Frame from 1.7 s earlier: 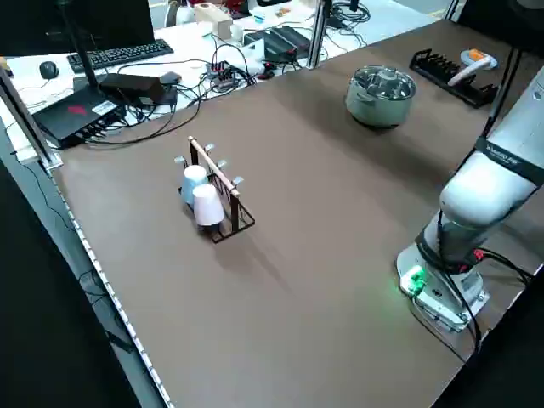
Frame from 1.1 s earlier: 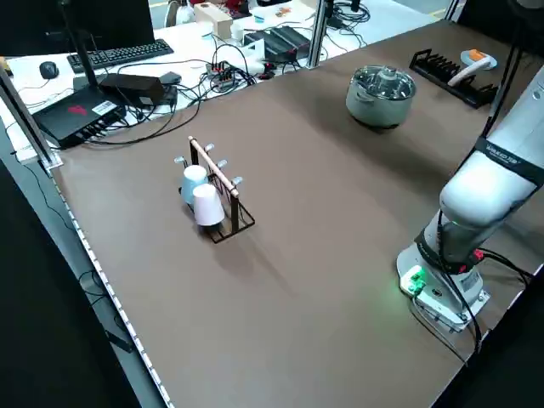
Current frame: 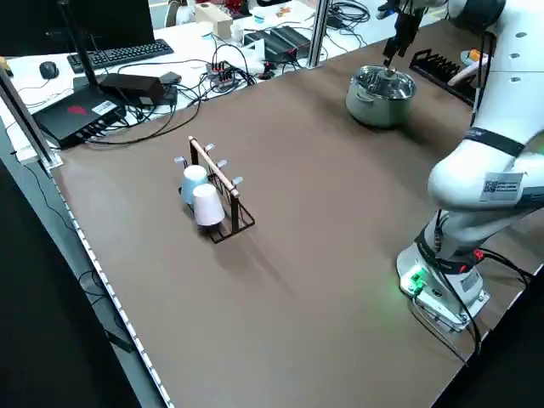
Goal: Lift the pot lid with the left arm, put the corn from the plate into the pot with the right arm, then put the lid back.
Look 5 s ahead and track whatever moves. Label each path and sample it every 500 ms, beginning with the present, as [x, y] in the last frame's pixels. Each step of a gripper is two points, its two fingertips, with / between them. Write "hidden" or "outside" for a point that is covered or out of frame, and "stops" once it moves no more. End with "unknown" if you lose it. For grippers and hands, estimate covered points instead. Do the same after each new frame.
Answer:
glass pot lid: [384, 82] [384, 82] [384, 82] [385, 82] [385, 81] [376, 67] [361, 53] [333, 68] [312, 79] stops
orange corn cob: [478, 56] [478, 56] [478, 56] [478, 56] [478, 56] [478, 56] [478, 56] hidden hidden hidden [399, 73]
left gripper: [385, 65]/[400, 56] [383, 70]/[395, 61] [381, 74]/[391, 66] [384, 74]/[391, 69] [385, 73]/[391, 69] [375, 59]/[381, 55] [360, 45]/[366, 41] [329, 58]/[338, 55] [307, 68]/[317, 65] stops
right gripper: outside outside outside [470, 54]/[487, 50] [470, 58]/[486, 53] [471, 59]/[484, 54] [472, 56]/[481, 52] [465, 38]/[475, 35] [454, 30]/[463, 26] [428, 46]/[437, 43] [402, 63]/[412, 59]

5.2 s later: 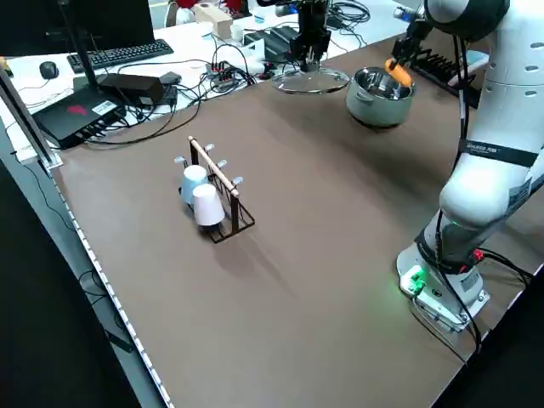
glass pot lid: [310, 81] [314, 77] [319, 73] [323, 71] [334, 69] [360, 62] [372, 66] [382, 71] [387, 75] [387, 78] [388, 80]
orange corn cob: [399, 73] [391, 80] [383, 88] [379, 94] stops
left gripper: [305, 71]/[315, 67] [309, 66]/[319, 64] [313, 62]/[324, 60] [317, 60]/[328, 58] [328, 58]/[339, 57] [357, 51]/[365, 49] [369, 57]/[376, 53] [380, 63]/[386, 59] [385, 68]/[392, 64] [386, 72]/[393, 68] [388, 73]/[394, 69]
right gripper: [392, 70]/[401, 65] [385, 78]/[395, 76] [378, 86]/[389, 87] [373, 90]/[386, 94] [378, 78]/[393, 83] [405, 41]/[418, 41] outside outside outside outside outside

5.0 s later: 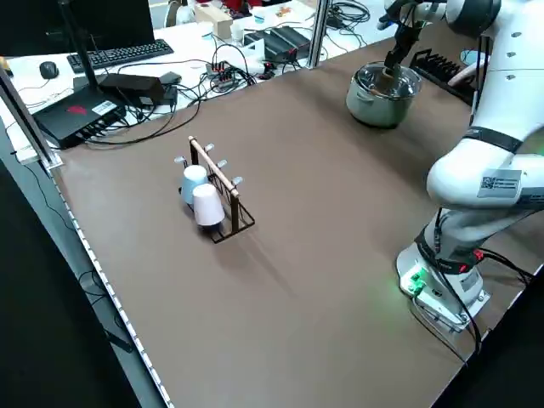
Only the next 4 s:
left gripper: [388, 73]/[394, 69] [386, 74]/[392, 69] [384, 75]/[391, 69] [376, 65]/[386, 59] [364, 49]/[379, 43] [353, 32]/[371, 27] outside outside outside

